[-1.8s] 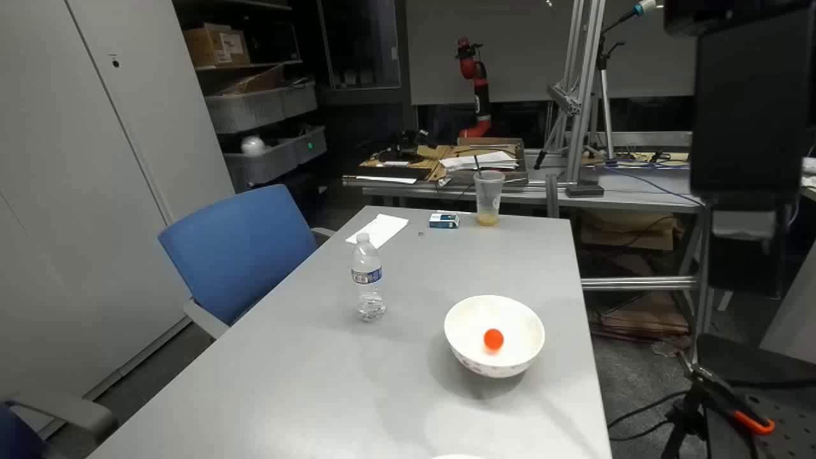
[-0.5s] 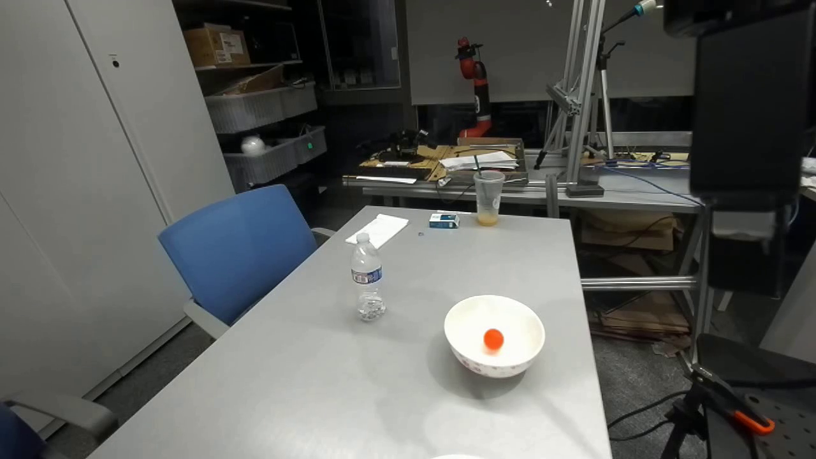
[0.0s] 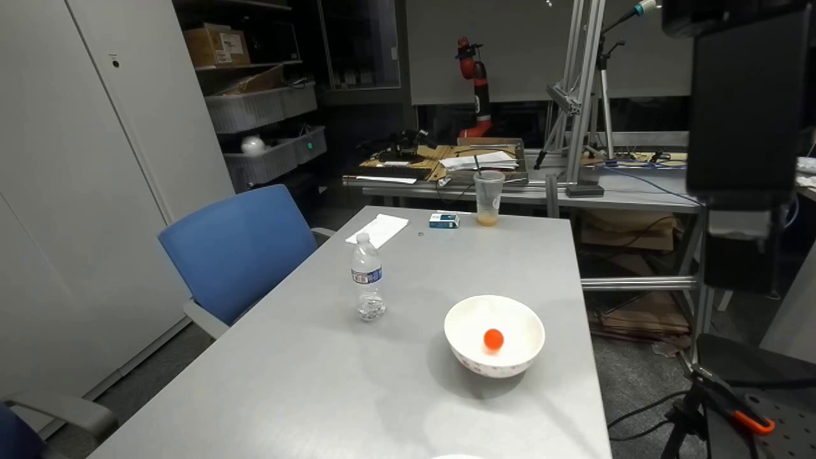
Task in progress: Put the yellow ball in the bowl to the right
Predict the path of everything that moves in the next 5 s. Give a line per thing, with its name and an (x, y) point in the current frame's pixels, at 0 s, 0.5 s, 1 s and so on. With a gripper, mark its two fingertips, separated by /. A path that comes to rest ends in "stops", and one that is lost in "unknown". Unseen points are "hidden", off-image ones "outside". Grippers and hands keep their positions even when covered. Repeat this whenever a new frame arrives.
gripper: (750, 226)/(728, 278) (647, 231)/(610, 279) (578, 265)/(543, 315) (575, 277)/(541, 329) (535, 329)/(510, 391) (512, 370)/(492, 442) (513, 370)/(494, 442) (524, 383)/(518, 458) (524, 423)/outside (488, 444)/outside (477, 440)/outside

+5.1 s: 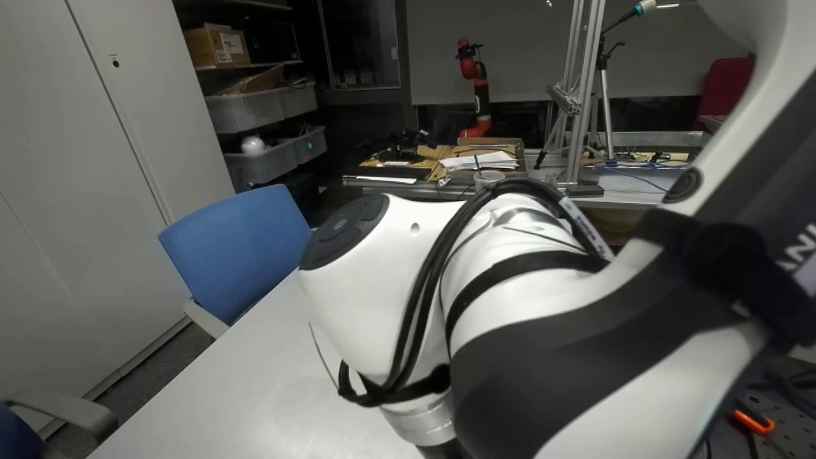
yellow ball: hidden hidden hidden hidden hidden hidden hidden hidden (489, 344) (488, 335) (484, 311)
gripper: (478, 440)/outside outside (471, 454)/outside outside outside outside outside (478, 384)/(482, 415) (492, 334)/(494, 360) (492, 333)/(494, 359) (487, 292)/(483, 311)

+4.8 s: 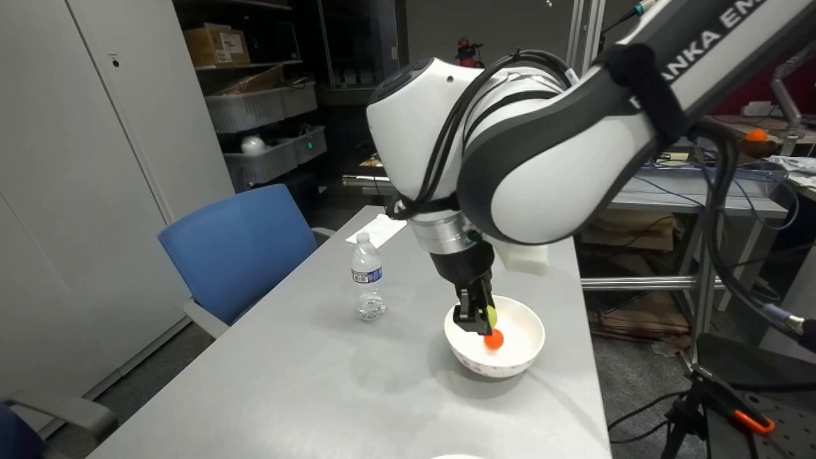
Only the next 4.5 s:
yellow ball: (483, 316) (486, 303) (486, 327) (487, 349) (487, 353) (477, 346) (478, 343) (480, 339) stops
gripper: (487, 308)/(485, 330) (491, 295)/(486, 312) (486, 324)/(480, 340) (484, 316)/(470, 348) (481, 303)/(464, 341) (492, 292)/(476, 332) (504, 286)/(491, 330) (530, 281)/(523, 332) (540, 280)/(535, 333) (541, 280)/(536, 333)

